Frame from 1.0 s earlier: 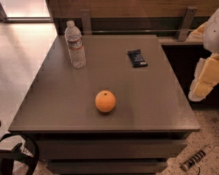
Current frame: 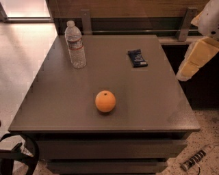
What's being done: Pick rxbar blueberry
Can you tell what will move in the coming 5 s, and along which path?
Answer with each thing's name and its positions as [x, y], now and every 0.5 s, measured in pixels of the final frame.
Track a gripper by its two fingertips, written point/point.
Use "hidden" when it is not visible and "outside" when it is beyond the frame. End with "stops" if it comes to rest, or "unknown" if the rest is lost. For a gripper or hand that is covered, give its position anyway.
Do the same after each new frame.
robot gripper: [182, 78]/[193, 22] [162, 67]/[193, 20] [149, 59]/[188, 20] [143, 53]/[184, 21] [140, 53]/[181, 24] [133, 51]/[175, 29] [129, 52]/[170, 35] [127, 54]/[168, 40] [125, 57]/[165, 46] [122, 61]/[162, 51] [121, 62]/[159, 54]

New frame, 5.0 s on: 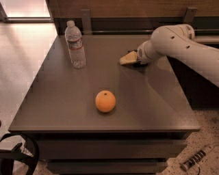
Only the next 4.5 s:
dark blue snack bar: [138, 58] [138, 58] [138, 58] [143, 58] [143, 58] [143, 58] [143, 58] [141, 54] [139, 50] [139, 49]
robot gripper: [121, 62]/[159, 54] [124, 61]/[158, 54] [127, 60]/[154, 54] [137, 58]/[146, 56] [137, 58]/[146, 56] [137, 58]/[146, 56] [137, 58]/[146, 56] [134, 54]/[143, 52] [132, 49]/[141, 47] [132, 48]/[141, 46]

